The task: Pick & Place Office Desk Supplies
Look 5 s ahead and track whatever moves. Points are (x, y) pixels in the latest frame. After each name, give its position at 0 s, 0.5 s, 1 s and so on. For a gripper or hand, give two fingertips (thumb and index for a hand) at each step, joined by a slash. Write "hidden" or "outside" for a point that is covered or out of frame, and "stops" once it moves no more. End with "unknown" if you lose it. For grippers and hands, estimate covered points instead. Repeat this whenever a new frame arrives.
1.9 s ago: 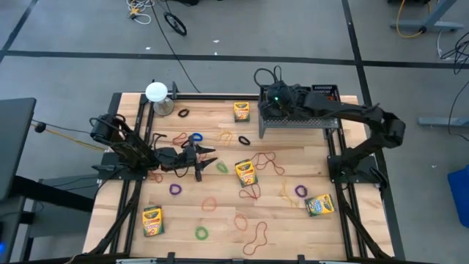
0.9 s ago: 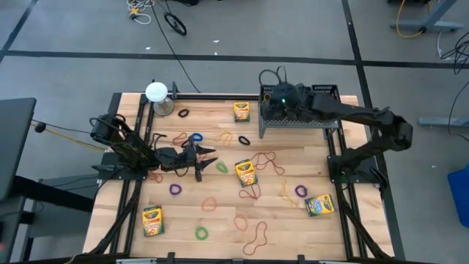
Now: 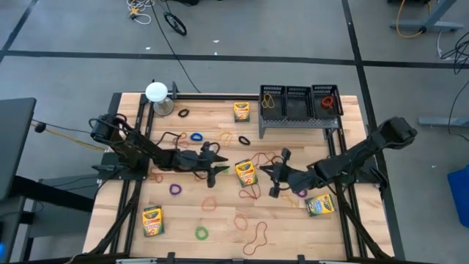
yellow crayon box: (246, 173) (246, 173) (246, 173) (246, 174) (246, 175) (245, 174) (243, 171) (242, 168) (242, 164) stops
robot's left gripper: (229, 160)/(230, 167) (231, 165)/(232, 170) (237, 158)/(240, 165) (240, 159)/(242, 167) (241, 167)/(241, 169) (242, 166)/(242, 166) (241, 161)/(241, 161) (238, 164)/(238, 164) (239, 162)/(239, 162) (239, 159)/(239, 162) (231, 150)/(233, 155)
robot's right gripper: (260, 168)/(260, 167) (265, 178)/(266, 177) (267, 177)/(267, 176) (267, 177)/(267, 176) (266, 178)/(266, 177) (266, 176)/(266, 175) stops

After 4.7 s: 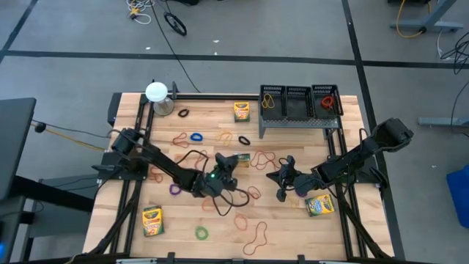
yellow crayon box: (241, 161) (241, 161) (241, 161) (241, 161) (241, 161) (241, 161) (241, 161) (241, 161) (242, 161) (250, 156) (276, 120)
robot's left gripper: (238, 155)/(238, 160) (224, 155)/(224, 156) (209, 151)/(209, 152) stops
robot's right gripper: (266, 176)/(266, 175) (266, 171)/(266, 171) (251, 151)/(252, 149) (243, 154)/(245, 142) (240, 160)/(242, 149) (240, 161)/(241, 153) (240, 161)/(241, 149) (238, 161)/(240, 149) (239, 163)/(239, 156) (251, 163)/(250, 158) (278, 112)/(278, 107)

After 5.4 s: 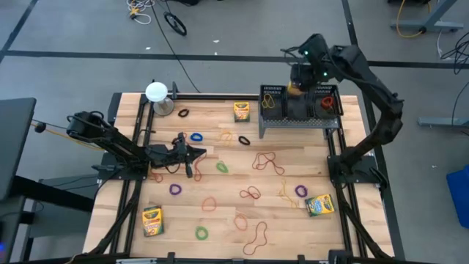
human hand: outside outside (344, 262)/(346, 254) (342, 259)/(345, 251) (341, 257)/(347, 249) (340, 257)/(347, 248) (338, 254)/(347, 245) outside outside outside outside
robot's left gripper: (207, 151)/(207, 151) (206, 151)/(207, 151) (207, 152)/(207, 153) (207, 152)/(207, 153) (207, 152)/(207, 153) (207, 152)/(207, 153) (207, 154)/(207, 154) (208, 153)/(208, 153) (212, 154)/(212, 154) (211, 157)/(212, 157) (212, 161)/(212, 161)
robot's right gripper: (298, 87)/(298, 83) (300, 92)/(300, 87) (297, 94)/(297, 89) (298, 92)/(298, 86) (299, 90)/(300, 84) (299, 89)/(299, 83) (299, 89)/(301, 80) (296, 89)/(298, 82) (265, 126)/(265, 125) (267, 161)/(267, 161) (277, 163)/(277, 162)

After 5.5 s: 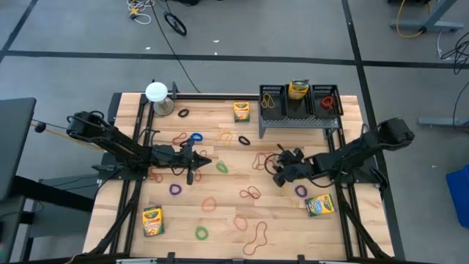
red rubber band: (271, 166) (271, 166) (265, 169) (256, 164) hidden hidden (270, 100) hidden (273, 104) stops
robot's right gripper: (273, 167)/(277, 162) (270, 164)/(272, 162) (264, 174)/(264, 174) (256, 166)/(256, 166) (263, 105)/(263, 105) (271, 91)/(271, 91) (273, 96)/(276, 93) (263, 114)/(264, 114) (255, 160)/(255, 160) (261, 167)/(262, 166) (262, 164)/(262, 163)

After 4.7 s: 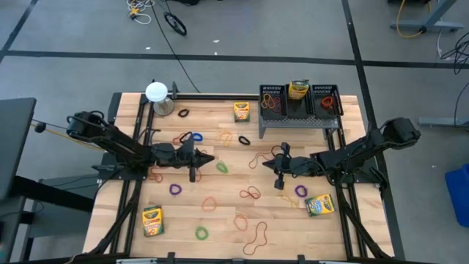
red rubber band: (200, 166) (200, 166) (202, 166) (203, 165) (203, 164) (203, 164) (206, 165) (216, 160) (229, 161) (234, 166) (235, 168)
robot's left gripper: (215, 159)/(215, 159) (216, 167)/(217, 168) (215, 173)/(215, 174) (204, 162)/(206, 166) (197, 159)/(200, 164) (197, 162)/(199, 166) (202, 160)/(202, 160) (214, 157)/(214, 158) (227, 158)/(227, 158) (232, 162)/(232, 162) (234, 163)/(234, 164)
robot's right gripper: (263, 164)/(263, 164) (262, 164)/(262, 163) (262, 164)/(262, 163) (262, 164)/(262, 163) (262, 164)/(262, 163) (262, 164)/(262, 163) (262, 164)/(262, 163) (261, 164)/(262, 163) (257, 171)/(258, 166) (244, 176)/(246, 165) (238, 170)/(240, 160)

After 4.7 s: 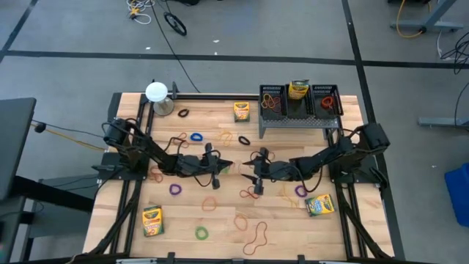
red rubber band: (234, 167) (235, 168) (235, 169) (236, 169) (237, 169) (238, 168) (246, 161) (262, 139) (277, 101) stops
robot's left gripper: (233, 162)/(233, 162) (234, 163)/(234, 164) (234, 163)/(234, 164) (234, 163)/(234, 163) (234, 163)/(234, 163) (233, 161)/(233, 163) (230, 160)/(232, 168) (224, 158)/(225, 165) stops
robot's right gripper: (241, 174)/(243, 163) (236, 172)/(238, 164) (238, 173)/(240, 163) (236, 171)/(237, 164) (236, 170)/(236, 168) (237, 168)/(237, 167) (243, 158)/(243, 158) (261, 132)/(261, 132) (280, 85)/(280, 85) (273, 90)/(273, 90) (272, 93)/(273, 92)

